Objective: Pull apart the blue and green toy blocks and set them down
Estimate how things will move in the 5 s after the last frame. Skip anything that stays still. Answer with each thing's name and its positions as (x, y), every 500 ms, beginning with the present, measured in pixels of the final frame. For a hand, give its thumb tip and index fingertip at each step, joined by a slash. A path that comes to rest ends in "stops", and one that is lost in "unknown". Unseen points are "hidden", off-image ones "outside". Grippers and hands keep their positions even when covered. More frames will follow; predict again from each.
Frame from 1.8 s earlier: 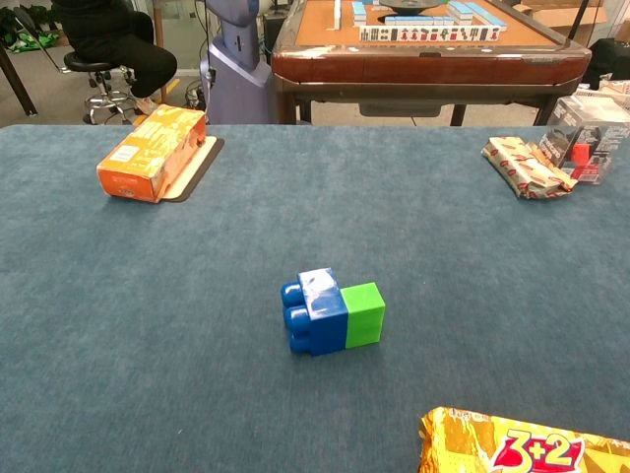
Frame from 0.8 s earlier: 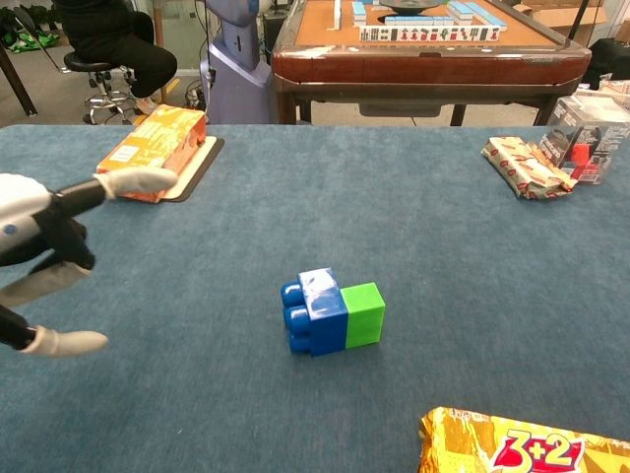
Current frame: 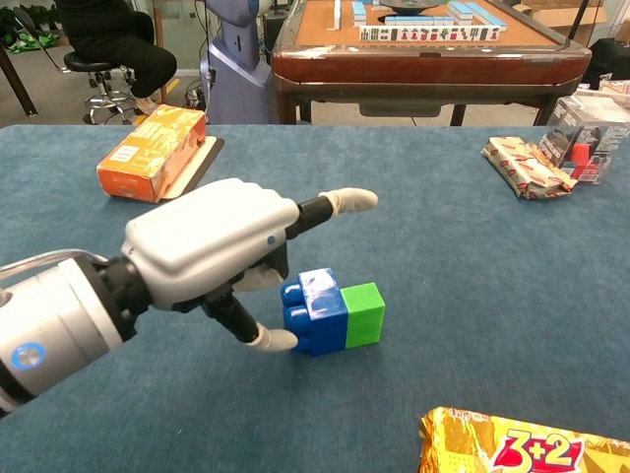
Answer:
blue toy block: (316, 312) (316, 312) (314, 310) (307, 300) (307, 300) (307, 300) (307, 300) (307, 300) (306, 303) (305, 291) (299, 255)
green toy block: (359, 315) (359, 315) (357, 315) (339, 319) (339, 319) (339, 319) (339, 319) (339, 319) (338, 322) (338, 307) (335, 266)
left robot hand: (294, 341)/(374, 200) (313, 343)/(381, 211) (319, 338)/(376, 215) (286, 309)/(333, 194) (291, 324)/(338, 234) (291, 328)/(335, 247) (294, 328)/(332, 258) (299, 323)/(328, 262) (300, 323)/(324, 266) (300, 312)/(319, 253) (297, 277)/(307, 215)

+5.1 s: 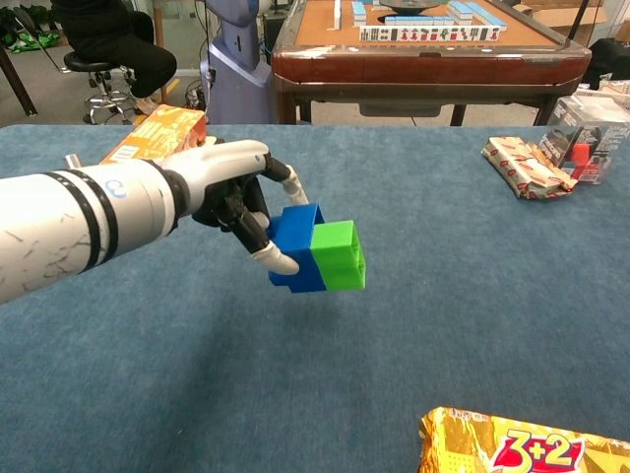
blue toy block: (297, 247) (316, 199) (328, 165) (327, 154) (323, 157) (323, 160) (321, 162) (321, 163) (322, 168) (309, 179) (283, 205)
green toy block: (335, 256) (354, 197) (366, 153) (364, 137) (359, 141) (359, 144) (359, 148) (359, 150) (366, 145) (389, 138) (409, 178)
left robot hand: (296, 269)/(304, 207) (317, 219)/(312, 158) (332, 181)/(315, 128) (332, 167)/(310, 119) (328, 171)/(305, 122) (328, 174)/(306, 124) (328, 176)/(306, 127) (328, 177)/(306, 128) (327, 179)/(305, 134) (313, 190)/(294, 144) (278, 219)/(267, 157)
right robot hand: outside (554, 134)/(529, 91) (458, 107)/(435, 73) (402, 117)/(381, 87) (388, 136)/(369, 106) (382, 148)/(365, 112) (374, 152)/(364, 115) (372, 153)/(364, 117) (379, 147)/(373, 113) (405, 140)/(397, 105) (443, 166)/(419, 121)

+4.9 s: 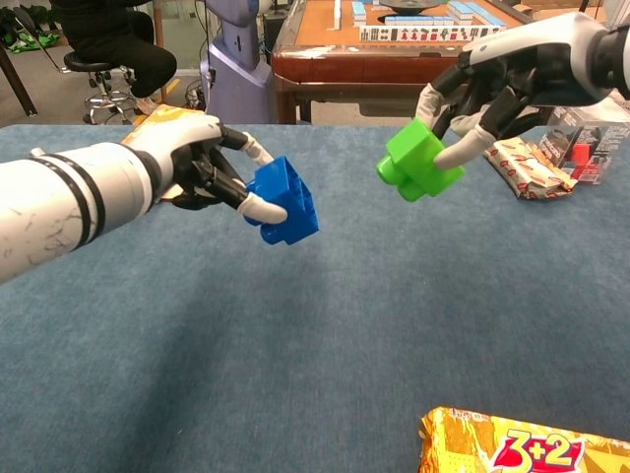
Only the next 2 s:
blue toy block: (282, 201) (285, 220) (253, 214) (240, 212) (240, 212)
green toy block: (420, 161) (363, 249) (325, 239) (310, 235) (310, 235)
left robot hand: (285, 216)/(271, 166) (251, 231)/(250, 125) (134, 180)/(126, 58) outside outside
right robot hand: (438, 162)/(422, 126) (461, 184)/(407, 101) (562, 148)/(513, 51) outside outside

